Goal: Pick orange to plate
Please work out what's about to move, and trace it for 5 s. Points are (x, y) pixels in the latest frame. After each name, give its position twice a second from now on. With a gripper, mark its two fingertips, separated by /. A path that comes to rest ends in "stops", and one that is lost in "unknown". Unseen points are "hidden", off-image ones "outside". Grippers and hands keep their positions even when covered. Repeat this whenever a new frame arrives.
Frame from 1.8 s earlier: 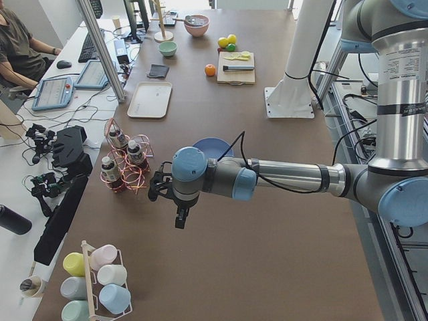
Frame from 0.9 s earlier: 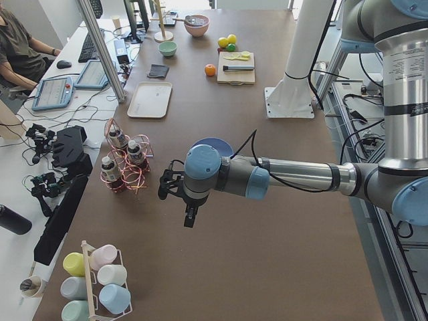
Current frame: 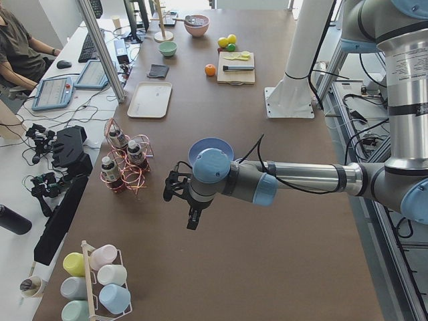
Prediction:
blue plate: (211, 156) (211, 156) (211, 156) (211, 156) (211, 156) (211, 156) (211, 156) (211, 156) (211, 156) (205, 137) (197, 116)
left gripper: (191, 230)/(193, 225) (194, 233)/(195, 228) (196, 235)/(197, 229) (197, 221)/(198, 216) (198, 207)/(199, 202) (202, 193)/(202, 188) (204, 184)/(204, 180) (205, 179)/(205, 175) (205, 178)/(205, 175) (202, 158)/(202, 154) (198, 134)/(198, 132)
right gripper: outside outside outside outside outside (207, 19)/(206, 17) (206, 27)/(206, 25) (206, 41)/(205, 39) (207, 46)/(206, 44) (210, 54)/(208, 52) (213, 63)/(211, 61)

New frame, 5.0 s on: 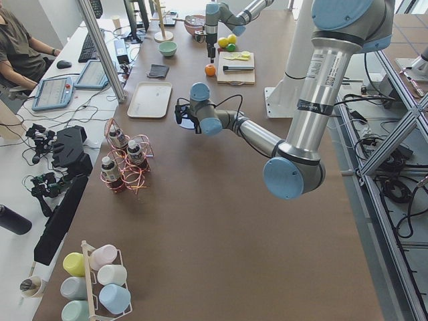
blue plate: (197, 116) (207, 106) (216, 98) stops
orange: (210, 70) (210, 70) (210, 70) (213, 77) (216, 85) (218, 90) (218, 94) (219, 97) stops
left gripper: (198, 134)/(198, 131) (210, 122)/(210, 120) (220, 113)/(220, 111) (211, 122)/(211, 120) (202, 132)/(202, 128) (196, 138)/(196, 135) (195, 140)/(195, 136) (194, 142)/(195, 138) (187, 162)/(188, 158) (179, 183)/(180, 179) (174, 200)/(175, 196)
right gripper: (213, 63)/(211, 61) (212, 68)/(210, 65) (212, 73)/(210, 69) (215, 80)/(212, 76) (218, 88)/(215, 83) (219, 93)/(217, 88) (218, 95)/(217, 90) (217, 96)/(217, 92) (214, 66)/(214, 63) (211, 34)/(210, 32) (208, 11)/(207, 9)

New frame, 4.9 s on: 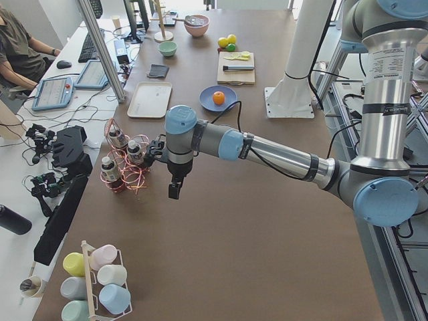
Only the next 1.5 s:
left gripper: (173, 199)/(175, 195) (177, 204)/(178, 199) (181, 209)/(182, 204) (183, 212)/(185, 207)

